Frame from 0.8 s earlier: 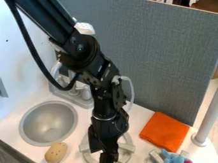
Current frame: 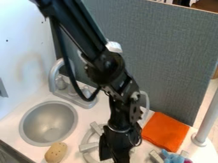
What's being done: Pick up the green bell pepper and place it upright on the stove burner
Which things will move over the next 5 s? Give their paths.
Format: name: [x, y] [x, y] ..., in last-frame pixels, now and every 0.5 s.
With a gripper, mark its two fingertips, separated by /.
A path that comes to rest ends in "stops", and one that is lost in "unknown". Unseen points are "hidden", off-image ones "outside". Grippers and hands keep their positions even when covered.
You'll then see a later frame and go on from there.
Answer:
green bell pepper: hidden hidden hidden hidden [104, 152] [93, 139] [97, 134] [105, 133] [107, 136] stops
black robot gripper: [106, 159]/[121, 162] outside outside outside [97, 148]/[105, 152] [86, 135]/[93, 139] [90, 129]/[96, 132] [98, 127]/[103, 131] [101, 130]/[106, 134] [98, 127]/[108, 136] [106, 116]/[118, 129]

